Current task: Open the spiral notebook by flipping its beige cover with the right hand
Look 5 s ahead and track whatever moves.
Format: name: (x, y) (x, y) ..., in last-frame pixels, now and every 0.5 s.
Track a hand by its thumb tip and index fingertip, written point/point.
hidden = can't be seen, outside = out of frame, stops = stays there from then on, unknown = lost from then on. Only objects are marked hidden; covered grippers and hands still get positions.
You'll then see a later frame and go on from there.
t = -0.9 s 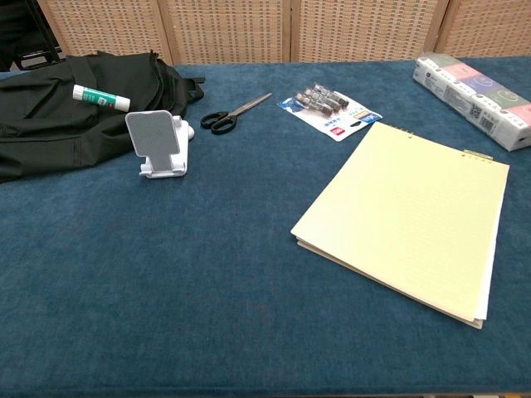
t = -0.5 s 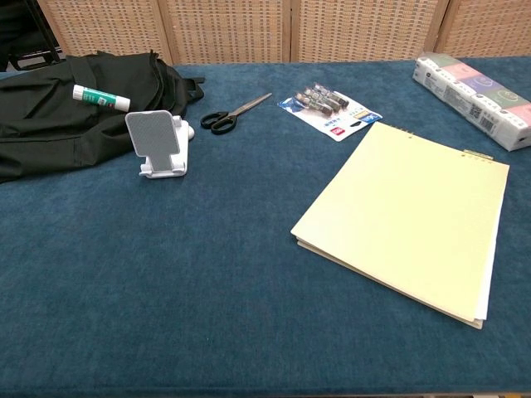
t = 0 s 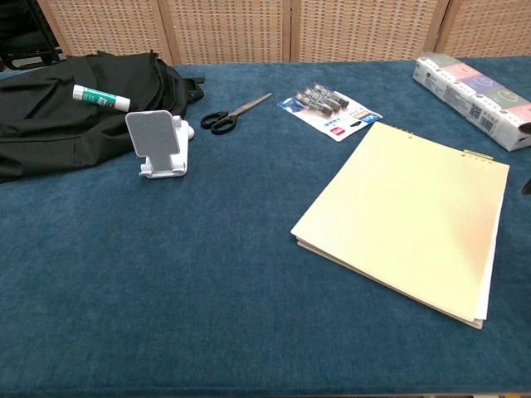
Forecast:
beige spiral notebook: (415, 216) (415, 216) (415, 216) (415, 216) (415, 216) (412, 210) (411, 206) stops
right robot hand: (529, 269)/(524, 193) (529, 319)/(480, 251) (514, 332)/(461, 268) (494, 333)/(441, 272) (474, 325)/(430, 267) (462, 302)/(427, 252) (447, 271)/(419, 234) (435, 250)/(415, 226) (434, 248)/(432, 234) (433, 247)/(446, 237) (431, 238)/(451, 231)

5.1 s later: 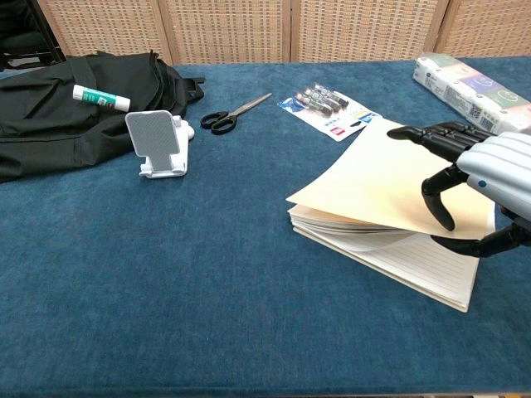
beige spiral notebook: (410, 205) (409, 210) (408, 233) (407, 259) (406, 279) (406, 288) (398, 272) (394, 226) (401, 187) (418, 178) (426, 183)
right robot hand: (431, 235)/(452, 230) (432, 240)/(456, 234) (436, 266)/(462, 258) (441, 299)/(467, 288) (451, 336)/(473, 322) (468, 353)/(484, 336) (444, 258)/(471, 244) (443, 136)/(472, 117) (457, 44)/(485, 23) (498, 6)/(518, 0) (523, 15)/(529, 0)

